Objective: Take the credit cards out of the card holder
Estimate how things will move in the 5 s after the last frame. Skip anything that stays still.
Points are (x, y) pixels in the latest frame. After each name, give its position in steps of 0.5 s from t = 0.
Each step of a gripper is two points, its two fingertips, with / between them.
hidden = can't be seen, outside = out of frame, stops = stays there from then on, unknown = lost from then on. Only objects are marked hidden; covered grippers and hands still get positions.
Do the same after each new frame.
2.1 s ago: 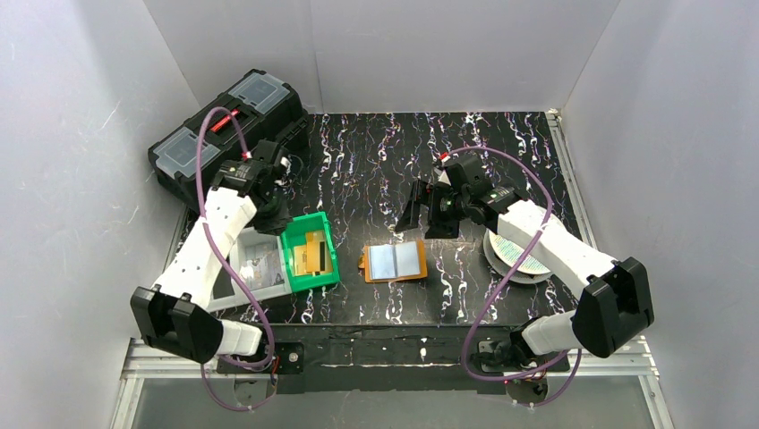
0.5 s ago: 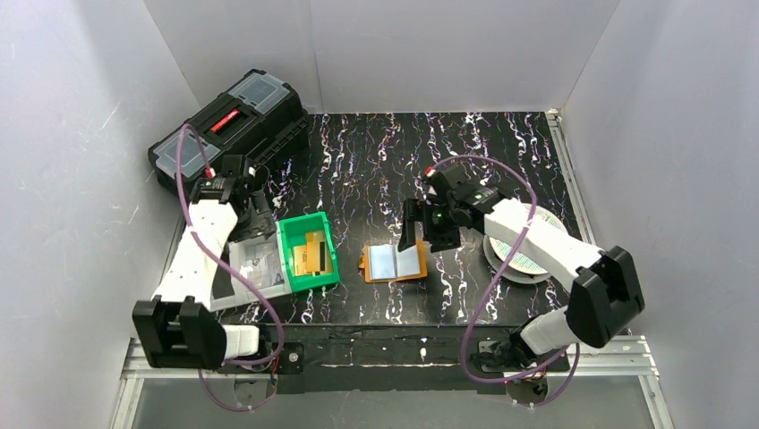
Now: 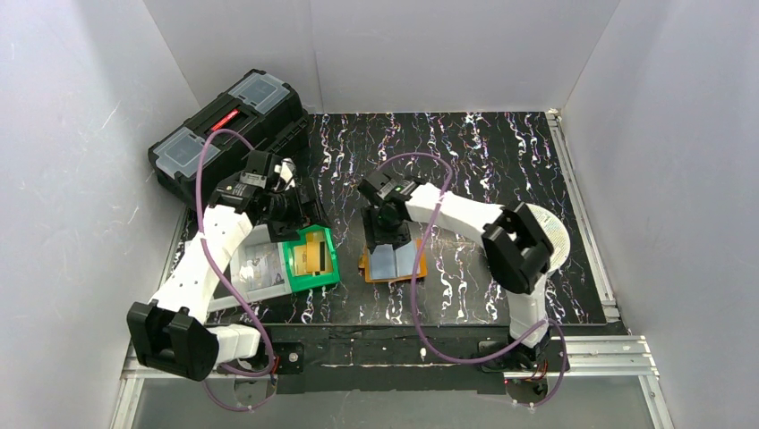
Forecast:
robot's left gripper: (300, 234)/(329, 225) (314, 236)/(341, 227) (325, 253)/(352, 244) (357, 260)/(369, 256) (379, 261)/(379, 261) (388, 256)/(388, 256) (405, 261)/(406, 261) (388, 248)/(390, 247) (358, 266)/(367, 264) (349, 270)/(362, 269) (343, 265)/(358, 264)
robot's right gripper: (371, 250)/(393, 248) (372, 261)/(396, 257) (382, 265)/(393, 265) (388, 271)/(391, 272) (385, 263)/(392, 265) (384, 255)/(400, 259) (408, 248)/(427, 252) (389, 256)/(406, 257) (386, 262)/(403, 262) (388, 263)/(404, 263) (390, 267)/(407, 267)

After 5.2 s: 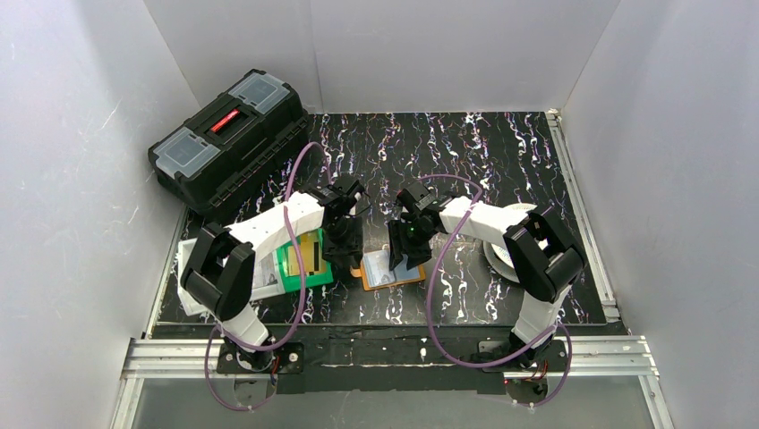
robot's left gripper: (343, 264)/(358, 263) (350, 268)/(358, 268) (369, 249)/(369, 249) (395, 251)/(395, 251) (403, 238)/(403, 238) (376, 248)/(376, 248) (359, 261)/(359, 261) (354, 243)/(364, 241) (393, 248)/(398, 247) (385, 257)/(388, 256) (390, 257)/(392, 256)
robot's right gripper: (390, 267)/(407, 267) (391, 268)/(407, 269) (390, 265)/(413, 267) (398, 254)/(421, 264) (392, 246)/(411, 261) (394, 248)/(411, 262) (405, 249)/(420, 256) (400, 247)/(413, 251) (405, 252)/(415, 255) (409, 256)/(414, 258) (410, 259)/(413, 260)

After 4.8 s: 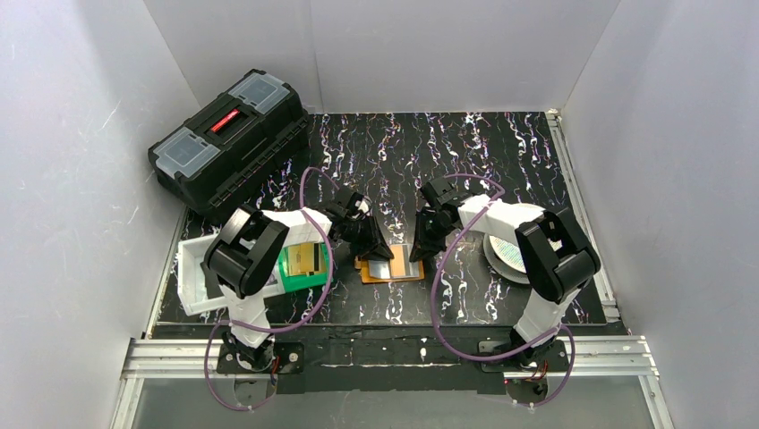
orange card holder: (391, 263) (390, 261) (387, 264) (383, 264) (380, 264) (376, 264) (399, 269) stops
gold credit card with black stripe: (401, 262) (399, 261) (392, 263) (388, 263) (384, 263) (380, 263) (403, 267) stops
robot's left gripper: (390, 257)/(392, 256) (392, 253)/(392, 253) (381, 257)/(381, 257) (373, 258)/(373, 258) (367, 257)/(367, 257) (374, 259)/(374, 259) (396, 261)/(396, 261) (395, 261)/(395, 261) (394, 262)/(394, 262) stops

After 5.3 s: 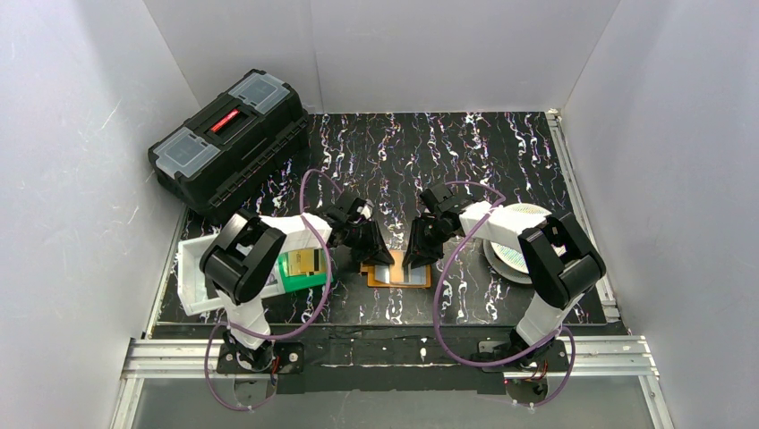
robot's left gripper: (389, 262)/(391, 261) (388, 264)/(390, 263) (389, 268)/(390, 267) (389, 267)/(389, 267) (385, 267)/(385, 267) (370, 268)/(370, 268) (367, 262)/(369, 261) (383, 264)/(388, 263) stops

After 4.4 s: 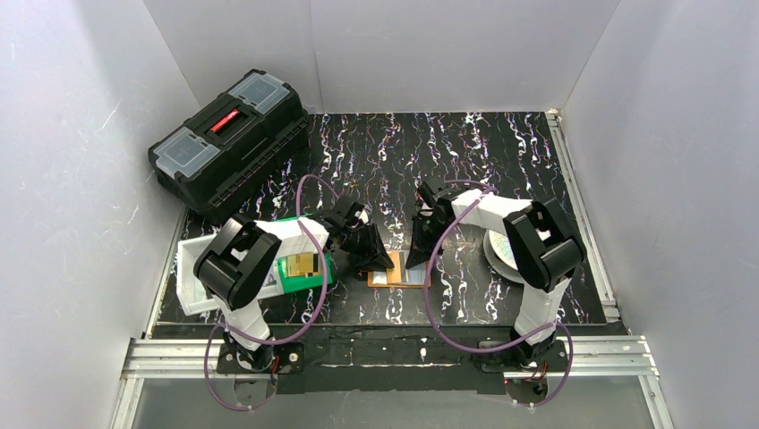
gold credit card with black stripe: (396, 268) (396, 268) (396, 268) (396, 268) (396, 268) (396, 268) (396, 268) (396, 268) (396, 268) (378, 267) (369, 250)
robot's left gripper: (387, 268)/(392, 266) (386, 269)/(393, 266) (387, 269)/(390, 267) (388, 269)/(388, 269) (386, 267)/(386, 267) (380, 267)/(380, 267) (382, 273)/(388, 270) (391, 273)/(394, 272) (381, 271)/(381, 271) (369, 264)/(369, 264) (364, 241)/(364, 241)
robot's right gripper: (408, 267)/(408, 267) (409, 269)/(409, 269) (409, 270)/(409, 270) (409, 269)/(409, 269) (408, 269)/(408, 269) (408, 269)/(408, 269) (409, 268)/(409, 268) (409, 268)/(409, 268) (410, 269)/(410, 269) (410, 266)/(410, 266) (400, 224)/(427, 232)

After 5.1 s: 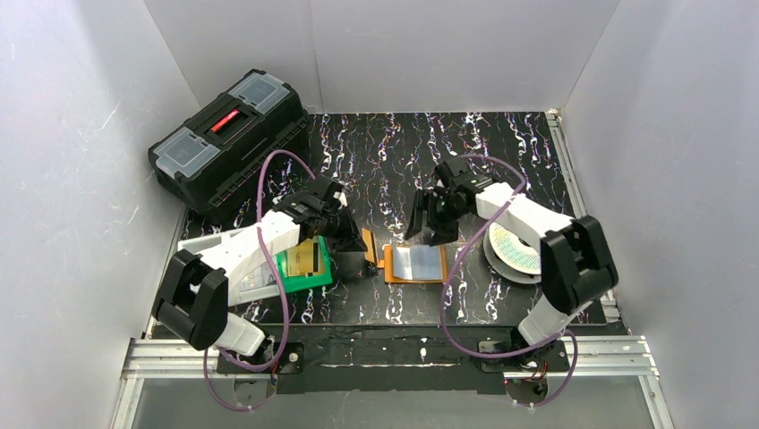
gold credit card with black stripe: (366, 247) (372, 217) (373, 210) (371, 212) (366, 216) (344, 221) (307, 231) (305, 243) (304, 255) (304, 258) hidden
robot's left gripper: (365, 247)/(365, 247) (365, 220)/(365, 220) (368, 217)/(368, 217) (366, 213)/(366, 213) (365, 218)/(365, 218) (365, 220)/(366, 218) (344, 222)/(344, 222) (293, 256)/(293, 256) (293, 259)/(296, 259) (296, 246)/(308, 244) (371, 236)/(385, 238)
robot's right gripper: (406, 237)/(429, 244) (388, 223)/(406, 234) (382, 215)/(388, 222) (381, 217)/(384, 222) (379, 220)/(379, 220) (370, 223)/(370, 223) (369, 230)/(386, 247) (384, 232)/(409, 242) (393, 236)/(420, 243) (398, 238)/(426, 245) (434, 237)/(462, 251)

